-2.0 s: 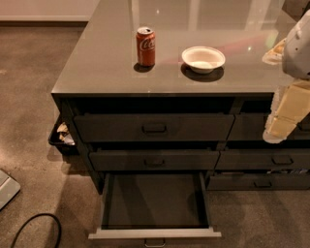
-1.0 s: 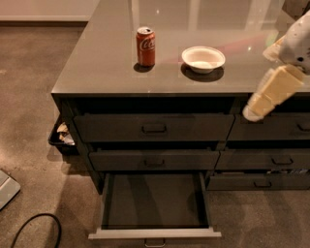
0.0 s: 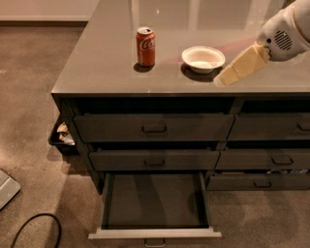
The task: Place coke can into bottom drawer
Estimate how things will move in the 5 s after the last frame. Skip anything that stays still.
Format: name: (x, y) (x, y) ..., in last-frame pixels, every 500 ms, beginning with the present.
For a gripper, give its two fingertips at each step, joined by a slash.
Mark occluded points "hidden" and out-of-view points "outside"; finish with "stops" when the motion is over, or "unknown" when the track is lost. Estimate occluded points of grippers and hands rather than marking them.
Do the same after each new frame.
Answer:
red coke can: (146, 46) (146, 46) (146, 46) (146, 46) (146, 46) (146, 46) (146, 46) (146, 46) (146, 46) (142, 47) (130, 48)
robot gripper with yellow fingers: (218, 81)/(257, 47) (211, 76)/(249, 44) (200, 66)/(235, 41) (186, 54)/(219, 34) (171, 43)/(204, 26) (154, 39)/(187, 23) (145, 40)/(177, 24) (138, 43)/(169, 26) (129, 44)/(158, 27) (119, 42)/(144, 27) (112, 42)/(127, 30)

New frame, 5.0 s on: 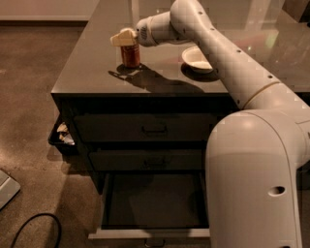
red coke can: (130, 48) (136, 47) (145, 46) (159, 54) (175, 68) (188, 87) (187, 107) (173, 131) (161, 152) (154, 163) (152, 168)
robot gripper with yellow fingers: (112, 42)/(127, 30) (120, 39)/(131, 29) (129, 36)/(139, 27) (144, 43)/(153, 34) (159, 56)/(169, 46) (171, 74)/(181, 63) (169, 94)/(179, 83) (156, 119)/(165, 108) (145, 141)/(154, 131) (140, 152)/(148, 141) (138, 157)/(146, 147)

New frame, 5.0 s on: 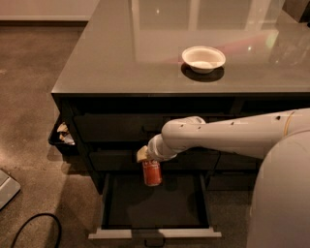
red coke can: (152, 168) (156, 179) (163, 192) (166, 197) (167, 201) (166, 203) (165, 203) (161, 203) (158, 204) (156, 204) (155, 204)
robot gripper with yellow fingers: (138, 157)/(146, 147) (143, 169)/(150, 159) (151, 184)/(157, 174) (154, 190)/(160, 181) (154, 198)/(160, 187) (152, 202)/(158, 190) (152, 202)/(157, 191) (150, 202)/(154, 191) (148, 204)/(153, 192) (147, 205)/(151, 192) (146, 205)/(151, 193)

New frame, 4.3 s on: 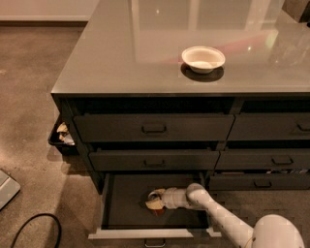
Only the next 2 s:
robot gripper with yellow fingers: (147, 205)/(152, 192) (146, 205)/(151, 193) (146, 206)/(151, 193) (145, 208)/(151, 193) (144, 213)/(154, 190)

